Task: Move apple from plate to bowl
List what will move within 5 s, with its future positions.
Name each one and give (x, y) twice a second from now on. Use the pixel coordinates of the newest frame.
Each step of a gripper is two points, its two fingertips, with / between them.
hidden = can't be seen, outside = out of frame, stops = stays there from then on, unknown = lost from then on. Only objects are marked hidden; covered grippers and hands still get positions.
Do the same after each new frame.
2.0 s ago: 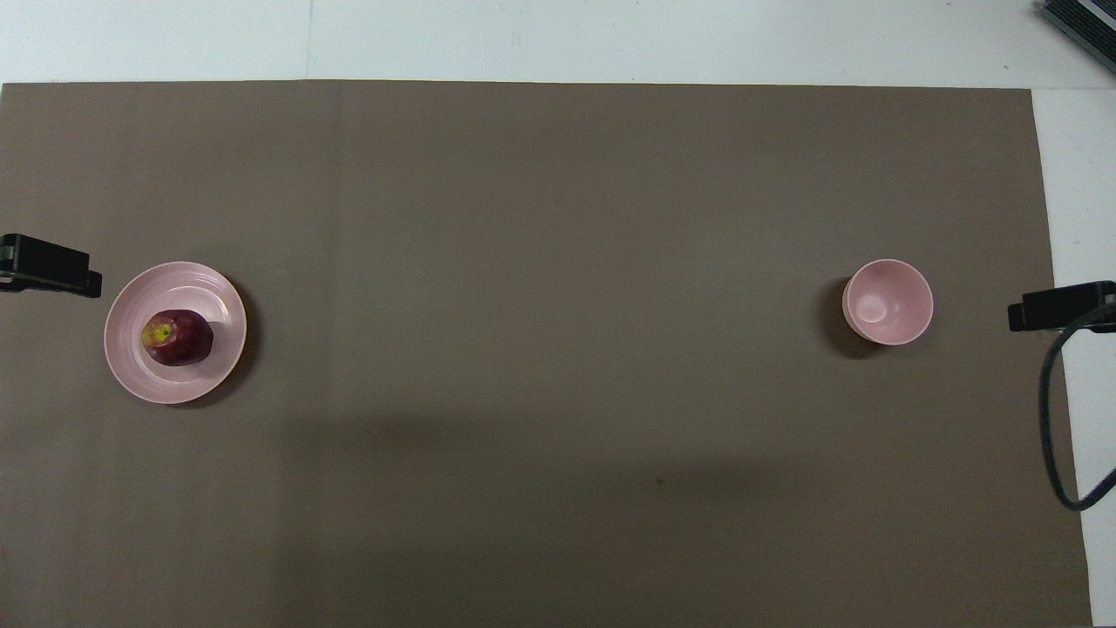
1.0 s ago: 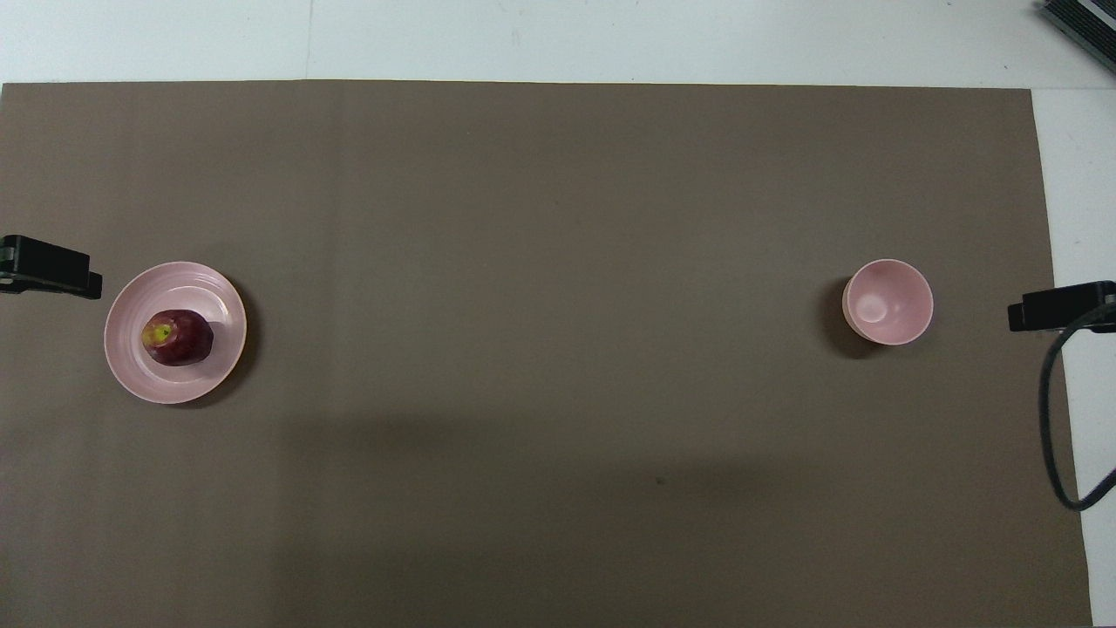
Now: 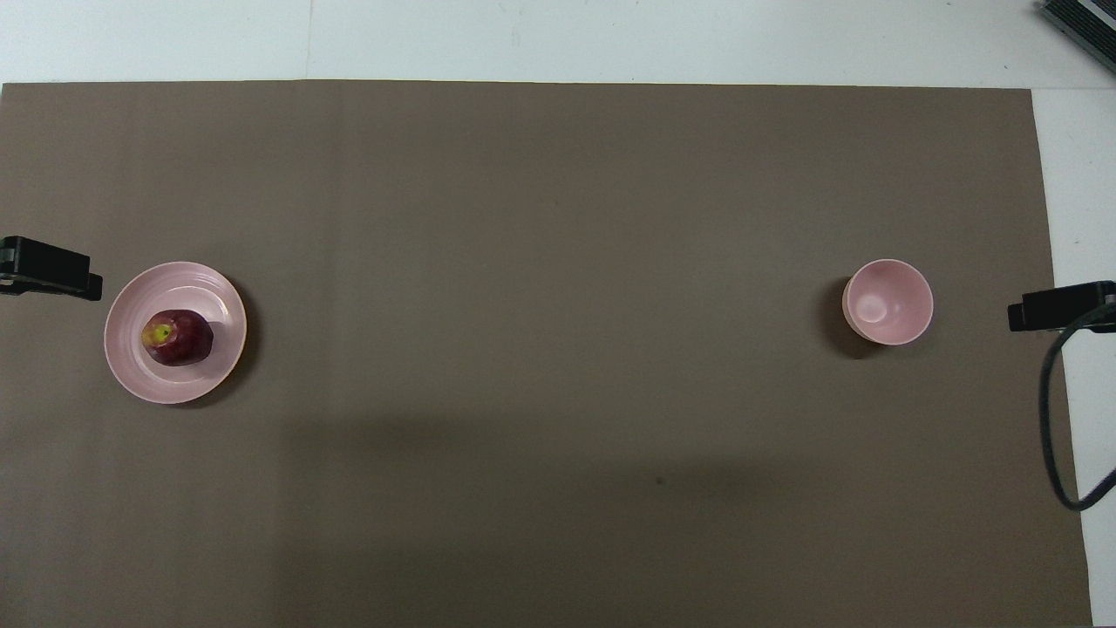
robot's left gripper: (90, 288)/outside (90, 288)/outside (90, 288)/outside (82, 287)/outside (127, 291)/(37, 299) (159, 306)/(78, 315) (185, 316)/(114, 327) (198, 329)/(133, 342) (210, 335)/(147, 348) (204, 334)/(153, 347) (204, 338)/(157, 352)

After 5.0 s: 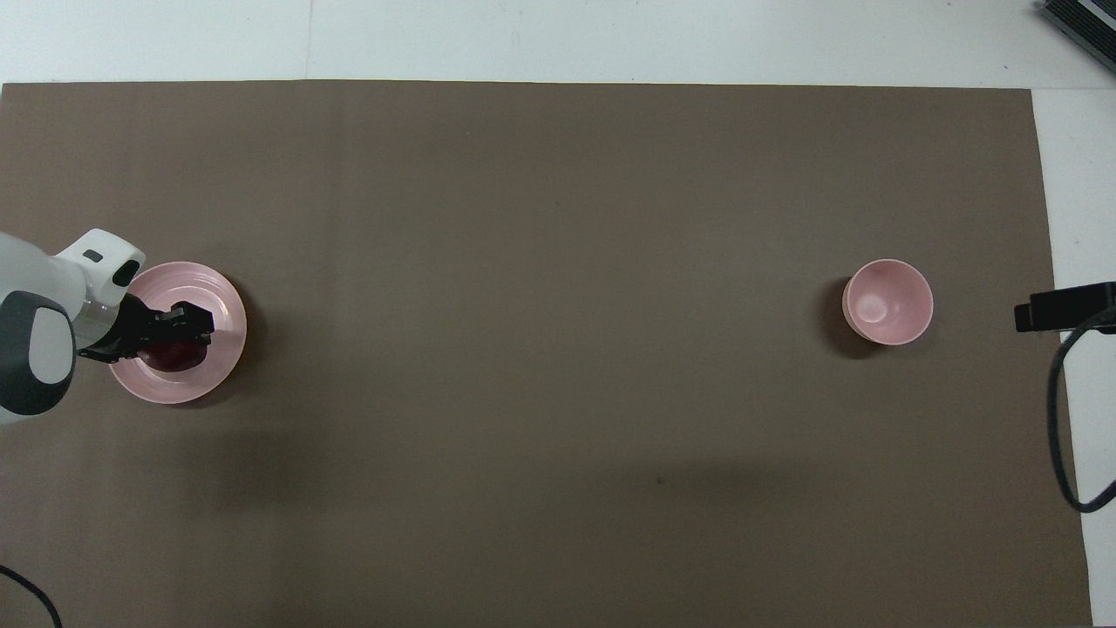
dark red apple: (173, 342) (211, 330) (304, 328) (405, 324) (513, 336) (621, 351) (684, 369) (712, 365) (731, 353) (741, 356) (746, 361)
robot's left gripper: (204, 336)/(157, 351) (223, 317)/(180, 344) (310, 311)/(279, 353) (435, 301)/(415, 356) (534, 312)/(519, 376) (639, 315)/(636, 382) (707, 335)/(710, 406) (724, 323)/(731, 394) (746, 312)/(756, 383) (754, 317)/(763, 388) (758, 320)/(768, 392)
robot's right gripper: outside/(1023, 321) (1037, 324)/(961, 320) (926, 312)/(877, 316) (848, 318)/(824, 316) (792, 320)/(785, 305) (747, 343)/(741, 317) (739, 346)/(739, 316) (735, 369)/(735, 341) stops

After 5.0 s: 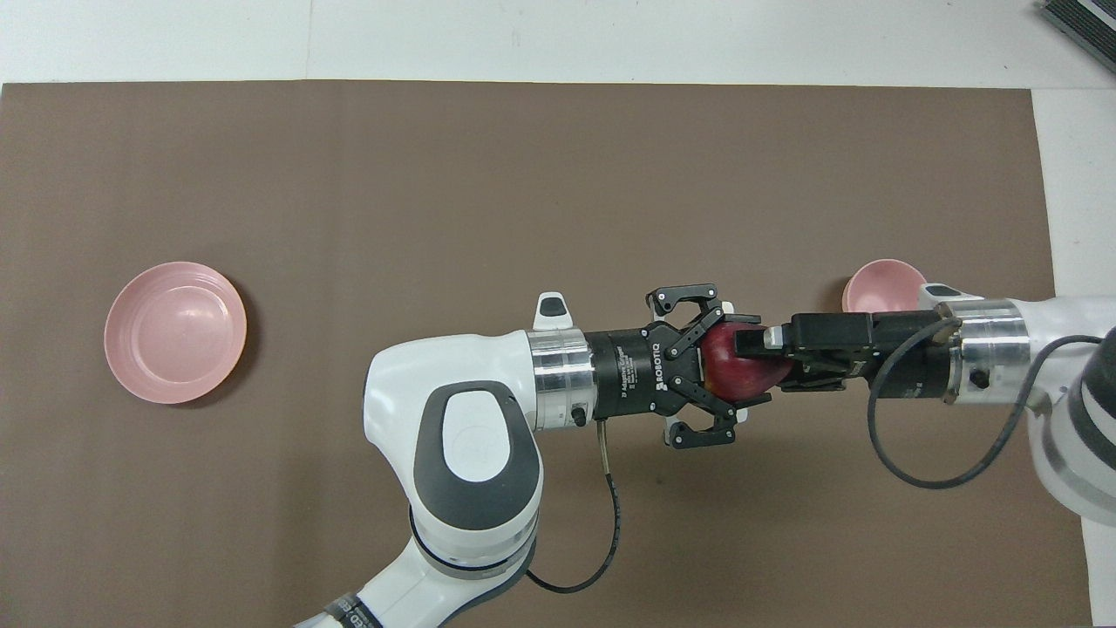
dark red apple: (746, 361) (746, 359) (740, 356) (788, 342) (867, 320) (895, 281) (916, 266) (905, 279) (892, 290) stops
robot's left gripper: (759, 320)/(768, 392) (757, 315)/(768, 395) (741, 301)/(756, 392) (664, 259)/(677, 344) (620, 244)/(629, 325) (556, 231)/(550, 306) (492, 232)/(471, 299) (418, 245)/(374, 297) (304, 248)/(241, 283) (190, 242)/(113, 246) (136, 261)/(46, 256)
robot's right gripper: (733, 373)/(734, 346) (732, 370)/(733, 346) (733, 369)/(734, 344) (779, 358)/(772, 336) (880, 326)/(851, 313) (920, 278)/(867, 286) (946, 257)/(889, 277) (933, 273)/(880, 295) (919, 282)/(867, 304) (912, 286)/(862, 309) (904, 285)/(855, 308)

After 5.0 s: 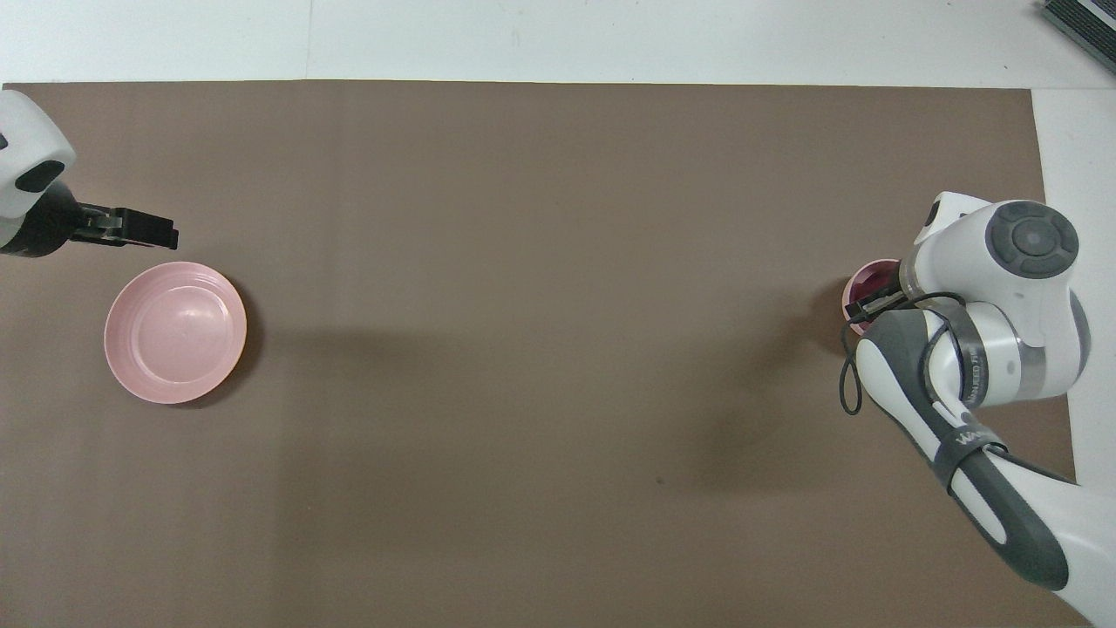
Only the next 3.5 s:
robot's left gripper: (139, 257)/(50, 251) (118, 300)/(23, 299) (111, 302)/(16, 303) (110, 303)/(15, 303) (110, 303)/(15, 303) (120, 303)/(25, 302) (98, 308)/outside (81, 318)/outside
robot's right gripper: (904, 285)/(855, 308) (905, 287)/(856, 309) (913, 287)/(855, 311) (931, 264)/(868, 285) (1000, 245)/(922, 256) (1082, 287)/(988, 292) outside/(1034, 323) outside/(1025, 356)

